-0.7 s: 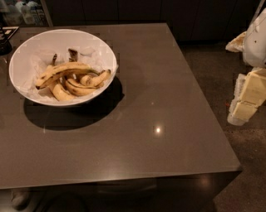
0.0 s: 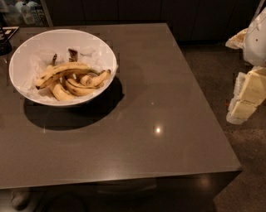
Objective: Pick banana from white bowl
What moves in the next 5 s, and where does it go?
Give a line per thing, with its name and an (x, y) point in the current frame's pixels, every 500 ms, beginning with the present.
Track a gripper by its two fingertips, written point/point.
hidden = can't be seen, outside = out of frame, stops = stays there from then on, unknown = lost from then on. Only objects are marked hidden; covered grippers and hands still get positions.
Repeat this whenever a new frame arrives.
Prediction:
robot gripper: (234, 121)/(227, 45) (224, 115)/(217, 37) (213, 110)/(207, 29) (188, 98)/(177, 20) (175, 92)/(158, 18) (169, 89)/(149, 18) (155, 78)/(130, 10) (137, 67)/(105, 3) (124, 61)/(89, 2) (110, 57)/(74, 4) (95, 55)/(58, 9)

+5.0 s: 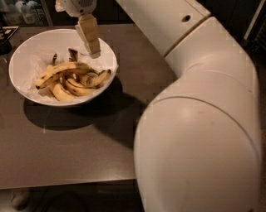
long spotted yellow banana: (65, 72) (65, 72) (65, 72) (65, 72) (65, 72) (65, 72) (65, 72) (66, 72) (69, 71) (72, 70) (74, 67)
robot gripper: (95, 55)/(58, 9) (86, 63)/(58, 25) (79, 67)/(59, 39) (73, 70)/(61, 51) (71, 75)/(62, 59) (71, 81)/(62, 64) (70, 79)/(64, 66) (70, 76)/(66, 68) (72, 75)/(68, 66) (75, 74)/(71, 65) (76, 72)/(72, 63)

